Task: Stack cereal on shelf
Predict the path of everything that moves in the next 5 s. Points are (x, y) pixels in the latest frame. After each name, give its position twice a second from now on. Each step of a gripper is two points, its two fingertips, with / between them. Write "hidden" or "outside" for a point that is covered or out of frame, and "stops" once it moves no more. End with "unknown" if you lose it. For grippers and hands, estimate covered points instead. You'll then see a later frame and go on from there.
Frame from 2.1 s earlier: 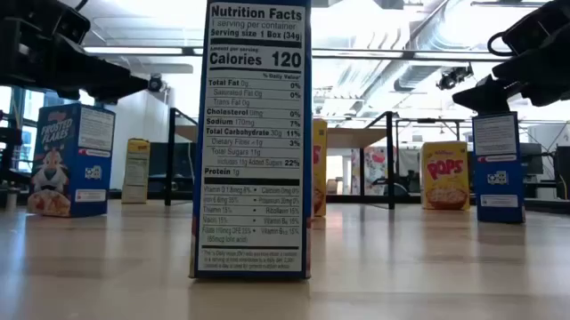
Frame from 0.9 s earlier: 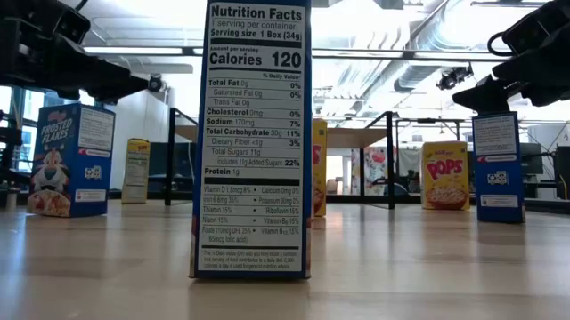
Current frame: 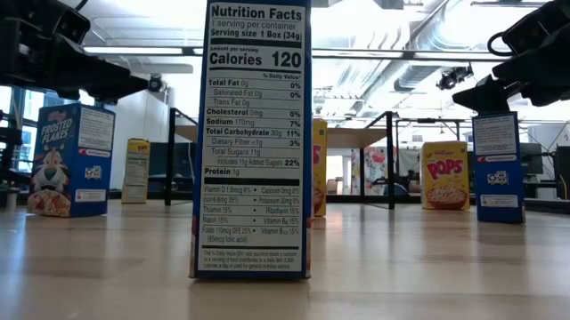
robot's left gripper: (149, 85)/(133, 77) (149, 85)/(133, 77) (149, 85)/(133, 77) (149, 85)/(133, 77) (149, 85)/(133, 77) (149, 85)/(133, 77) (149, 85)/(133, 77) (149, 85)/(133, 77) (152, 71)/(138, 57) (153, 42)/(141, 22) (154, 45)/(145, 27)
robot's right gripper: (491, 75)/(453, 100) (491, 75)/(454, 100) (491, 75)/(453, 100) (491, 75)/(453, 100) (491, 75)/(453, 100) (491, 75)/(454, 100) (491, 75)/(453, 100) (488, 75)/(452, 99) (477, 53)/(446, 85) outside/(444, 27) outside

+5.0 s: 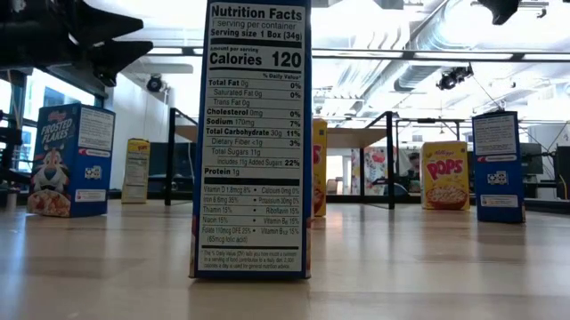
blue Frosted Flakes box: (498, 167) (498, 167) (498, 167) (498, 167) (498, 167) (498, 167) (498, 167) (498, 167) (499, 167) (500, 167) (457, 121)
robot's left gripper: (154, 45)/(145, 27) (154, 45)/(146, 29) (155, 48)/(149, 32) (155, 61)/(154, 43) (155, 61)/(154, 43) (155, 61)/(154, 43) (155, 61)/(154, 43) (155, 61)/(154, 44) (155, 61)/(154, 44) (155, 61)/(154, 43) (155, 66)/(155, 49)
robot's right gripper: outside outside (458, 3)/(434, 26) (496, 56)/(462, 76) (508, 96)/(467, 107) (522, 118)/(472, 124) (519, 137)/(469, 139) (513, 140)/(472, 141) (508, 140)/(476, 141) (501, 138)/(476, 141) (457, 90)/(441, 98)

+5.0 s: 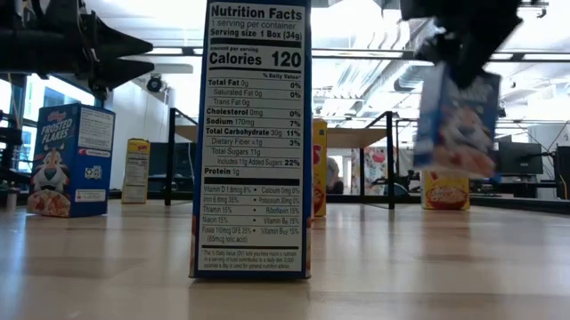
blue Frosted Flakes box: (457, 121) (379, 56) (354, 28) (352, 39) (350, 50) (347, 61) (345, 84) (344, 93) (345, 97) (344, 106) (343, 108)
robot's right gripper: (457, 90)/(441, 98) (385, 33)/(381, 43) (360, 9)/(362, 13) outside (343, 3)/(348, 2) (346, 46)/(347, 44) (342, 71)/(342, 71) (341, 76)/(339, 77) (342, 78)/(340, 80) (341, 91)/(339, 92) (339, 95)/(337, 97)

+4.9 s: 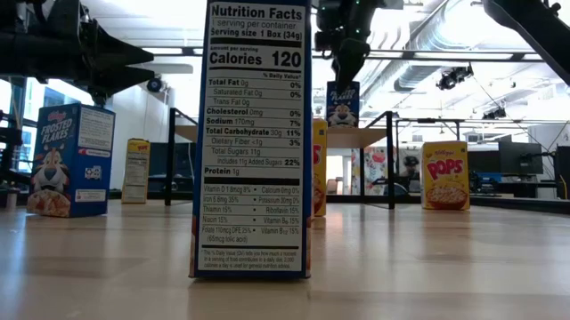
robot's left gripper: (156, 74)/(155, 59) (156, 74)/(155, 59) (156, 74)/(155, 59) (156, 74)/(155, 59) (156, 74)/(155, 59) (156, 74)/(155, 59) (156, 74)/(155, 59) (156, 73)/(155, 58) (156, 74)/(155, 57) (154, 68)/(156, 51) (152, 43)/(153, 20)
robot's right gripper: (340, 93)/(337, 96) (340, 95)/(338, 97) (340, 89)/(337, 91) (348, 67)/(347, 70) (363, 30)/(364, 38) (382, 14)/(382, 29) (405, 37)/(405, 53) (407, 44)/(409, 64) (403, 60)/(404, 80) (401, 53)/(400, 74) (400, 55)/(400, 75)

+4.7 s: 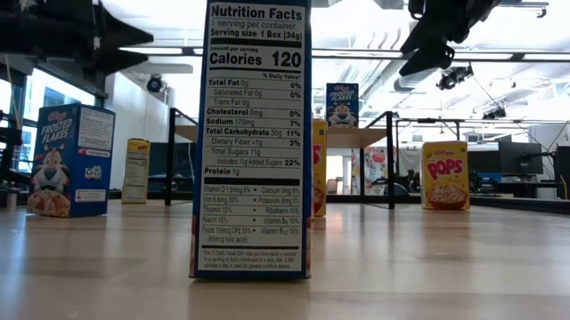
robot's left gripper: (149, 55)/(155, 38) (157, 32)/(156, 7) (187, 9)/outside (234, 33)/(241, 21) (269, 71)/(277, 62) (287, 95)/(293, 84) (290, 121)/(296, 110) (289, 124)/(293, 112) (284, 129)/(288, 118) (288, 143)/(292, 134) (288, 144)/(291, 137)

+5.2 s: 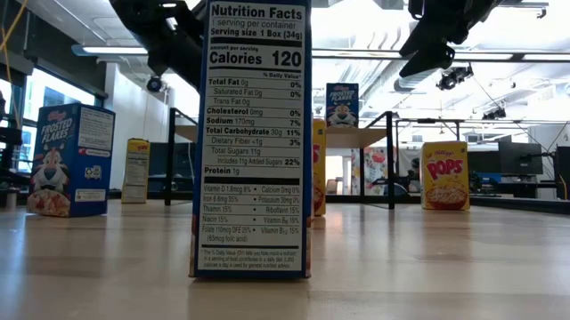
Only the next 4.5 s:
yellow Corn Pops box: (294, 168) (294, 164) (293, 140) (287, 91) hidden hidden hidden hidden hidden hidden
robot's left gripper: (289, 143)/(291, 138) (290, 142)/(292, 137) (290, 118)/(292, 112) (279, 74)/(281, 67) (270, 41)/(274, 36) (273, 50)/(277, 47) (281, 74)/(284, 71) (277, 83)/(279, 80) (274, 92)/(276, 89) (275, 97)/(277, 95)

